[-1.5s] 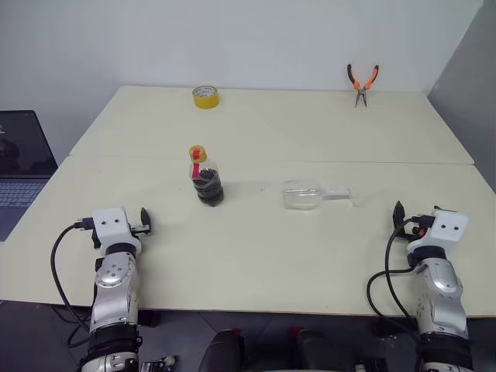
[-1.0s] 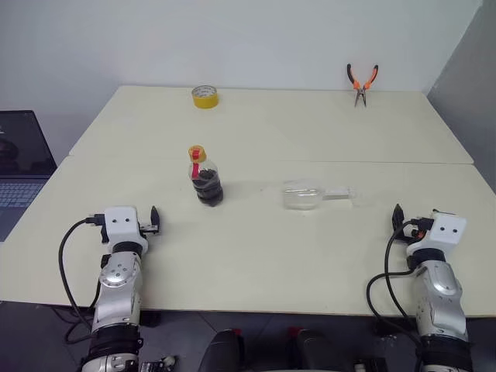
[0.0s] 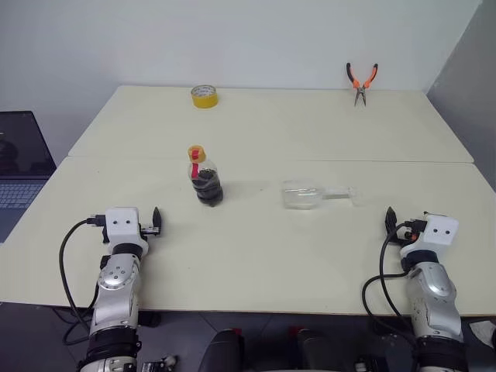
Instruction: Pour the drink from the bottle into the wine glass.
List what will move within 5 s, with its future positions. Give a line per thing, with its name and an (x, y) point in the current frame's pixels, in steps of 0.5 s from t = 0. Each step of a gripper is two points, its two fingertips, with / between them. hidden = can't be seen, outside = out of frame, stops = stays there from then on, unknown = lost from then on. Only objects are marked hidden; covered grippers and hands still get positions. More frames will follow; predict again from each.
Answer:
plastic bottle of dark drink: (205, 178) (205, 178) (205, 178) (205, 178) (205, 178) (206, 177) (207, 176) (211, 174) (222, 170) (244, 177) (250, 179)
yellow bottle cap: (197, 153) (197, 153) (197, 153) (197, 153) (197, 153) (197, 152) (198, 150) (205, 148) (220, 143) (247, 153) (255, 155)
left gripper: (118, 209)/(157, 206) (126, 211)/(163, 211) (134, 213)/(170, 215) (149, 212)/(184, 218) (181, 190)/(211, 200) (193, 179)/(222, 190) (197, 172)/(228, 182) (202, 170)/(231, 179) (211, 169)/(236, 174) (233, 177)/(255, 185) (239, 179)/(260, 187)
right gripper: (390, 206)/(425, 212) (382, 204)/(417, 206) (375, 202)/(410, 201) (355, 203)/(391, 193) (317, 222)/(344, 197) (303, 223)/(327, 194) (300, 216)/(324, 187) (294, 203)/(319, 175) (283, 173)/(312, 150) (247, 164)/(278, 147) (242, 153)/(265, 144)

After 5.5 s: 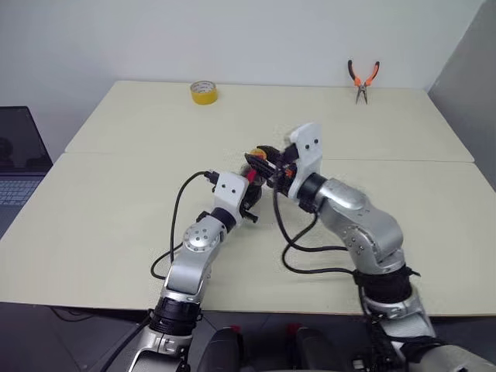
yellow bottle cap: (258, 156) (258, 159) (246, 157) (250, 152) (250, 151) (257, 152) (258, 156) (248, 154) (249, 155) (252, 155) (255, 154)
right gripper: (245, 154)/(257, 146) (246, 162)/(253, 150) (250, 194)/(267, 168) (226, 151)/(257, 139) (237, 150)/(257, 142) (243, 153)/(254, 143) (246, 159)/(254, 147) (250, 164)/(268, 141) (236, 166)/(263, 141) (240, 158)/(269, 137) (249, 157)/(278, 137)

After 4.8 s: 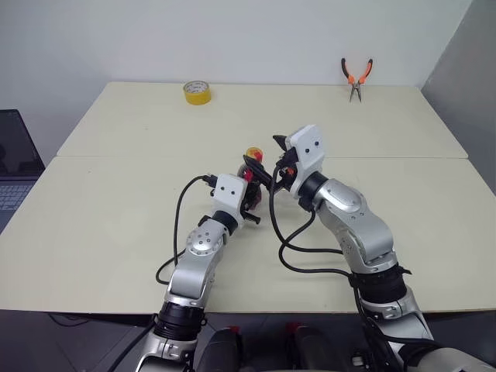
right gripper: (243, 155)/(273, 136) (257, 159)/(285, 139) (266, 164)/(295, 144) (237, 151)/(268, 130) (253, 156)/(283, 135) (247, 158)/(277, 136) (238, 152)/(269, 131) (239, 149)/(270, 129) (239, 153)/(269, 135) (238, 157)/(267, 141) (241, 150)/(256, 142)

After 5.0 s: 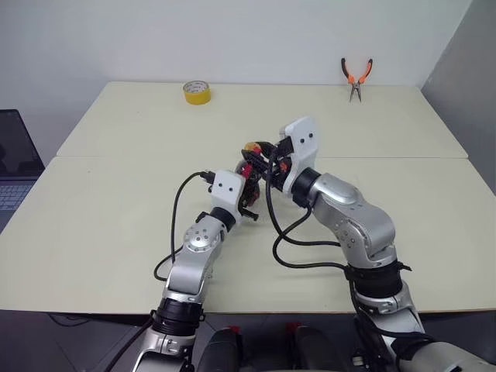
plastic bottle of dark drink: (249, 174) (247, 175) (246, 175) (246, 174) (231, 168) (204, 159) (190, 156) (186, 158) stops
yellow bottle cap: (252, 150) (273, 152) (328, 190) (363, 225) hidden hidden hidden hidden hidden hidden hidden
left gripper: (238, 176)/(260, 184) (236, 175)/(258, 184) (236, 175)/(257, 184) (235, 174)/(257, 184) (219, 169)/(241, 176) (193, 162)/(216, 164) (179, 159)/(203, 160) (172, 158)/(201, 158) (168, 170)/(204, 169) (193, 195)/(223, 206) (213, 195)/(239, 212)
right gripper: (241, 150)/(256, 142) (262, 153)/(277, 144) (318, 189)/(333, 183) (349, 223)/(370, 219) (319, 220)/(344, 209) (270, 205)/(296, 182) (246, 199)/(271, 171) (239, 198)/(263, 170) (260, 203)/(285, 175) (307, 207)/(333, 181) (322, 203)/(341, 182)

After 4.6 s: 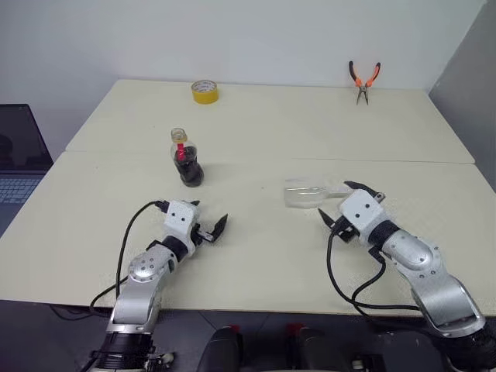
clear wine glass: (316, 195) (316, 194) (316, 193) (306, 183) (284, 163) (268, 164) (269, 171) (272, 173) stops
left gripper: (199, 201)/(228, 214) (217, 194)/(242, 212) (234, 187)/(256, 209) (233, 186)/(253, 210) (215, 190)/(231, 215) (216, 191)/(231, 218) (220, 184)/(236, 211) (212, 178)/(229, 206) (207, 176)/(226, 204) (192, 171)/(219, 191) (166, 179)/(202, 184)
right gripper: (318, 208)/(343, 182) (324, 202)/(340, 182) (329, 196)/(337, 183) (320, 190)/(323, 182) (286, 180)/(291, 176) (265, 184)/(273, 181) (256, 197)/(277, 184) (254, 207)/(276, 189) (268, 219)/(288, 198) (293, 232)/(313, 207) (299, 232)/(320, 202)

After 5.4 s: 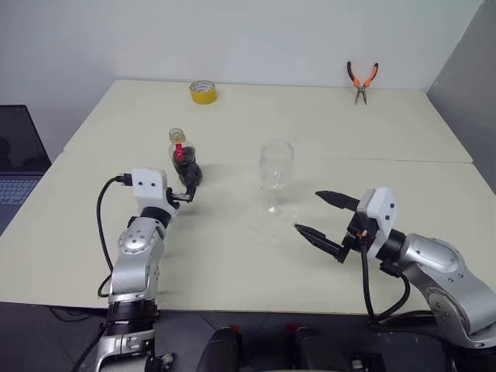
plastic bottle of dark drink: (184, 158) (184, 158) (184, 157) (198, 145) (228, 127) (243, 123) (247, 122) (248, 118) stops
left gripper: (157, 174)/(193, 172) (164, 164)/(199, 165) (170, 157)/(200, 161) (187, 146)/(211, 152) (215, 126)/(235, 138) (228, 117)/(241, 135) (234, 111)/(240, 132) (241, 106)/(239, 127) (245, 103)/(238, 124) stops
right gripper: (295, 225)/(315, 193) (292, 221)/(312, 188) (290, 218)/(311, 184) (289, 210)/(312, 177) (282, 195)/(309, 165) (272, 187)/(301, 159) (266, 181)/(295, 156) (269, 180)/(299, 157) (272, 179)/(302, 156) (273, 179)/(303, 156) (270, 183)/(300, 159)

